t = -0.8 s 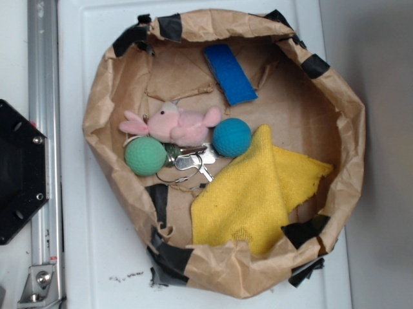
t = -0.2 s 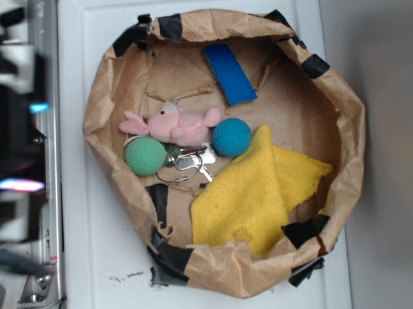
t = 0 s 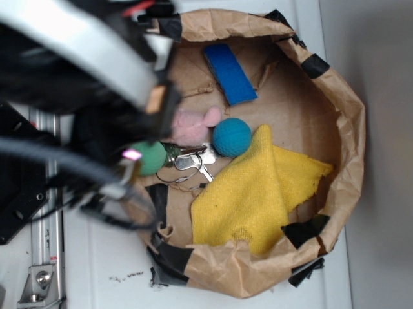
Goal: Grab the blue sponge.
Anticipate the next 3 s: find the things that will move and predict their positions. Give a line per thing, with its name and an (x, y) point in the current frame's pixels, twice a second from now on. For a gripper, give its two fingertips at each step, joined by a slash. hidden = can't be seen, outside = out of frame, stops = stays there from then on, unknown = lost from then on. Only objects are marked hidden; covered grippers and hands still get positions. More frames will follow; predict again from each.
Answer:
blue sponge: (230, 74) (230, 74) (230, 74) (230, 74) hidden hidden (231, 95)
pink plush bunny: (174, 124) (174, 124) (174, 124) (174, 124) (175, 125) (176, 126) (181, 142)
green ball: (145, 156) (145, 156) (145, 156) (145, 156) (145, 156) (146, 157) (145, 168)
blue ball: (232, 137) (232, 137) (232, 137) (232, 137) (232, 136) (232, 134) (237, 145)
bunch of silver keys: (190, 162) (190, 162) (190, 162) (190, 162) (190, 162) (191, 162) (192, 171)
black robot gripper: (106, 134)/(147, 118) (148, 115)/(191, 100) (181, 98)/(225, 84) (201, 85)/(242, 72) (210, 84)/(245, 72) (210, 84)/(244, 73) (216, 100)/(245, 91)

